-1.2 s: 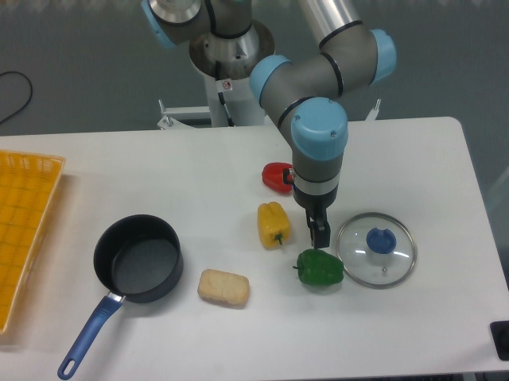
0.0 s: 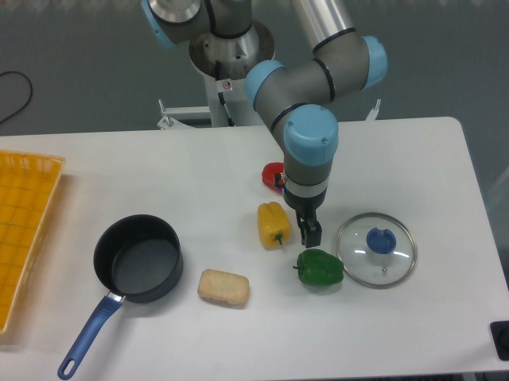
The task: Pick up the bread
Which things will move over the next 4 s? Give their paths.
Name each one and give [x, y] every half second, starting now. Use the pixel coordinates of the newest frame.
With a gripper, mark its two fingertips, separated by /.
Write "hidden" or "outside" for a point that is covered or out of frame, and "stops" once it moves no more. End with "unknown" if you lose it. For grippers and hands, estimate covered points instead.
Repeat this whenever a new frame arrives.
tan bread slice: [224, 287] [224, 287] [224, 287] [224, 287] [224, 287] [224, 288] [231, 281] [241, 271] [261, 246]
gripper: [306, 241]/[294, 203] [301, 253]/[285, 215] [273, 288]/[257, 249] [263, 301]/[245, 264] [252, 304]/[235, 267] [246, 299]/[235, 275] [243, 290]/[240, 284] [252, 283]/[250, 277] [282, 249]/[279, 244]

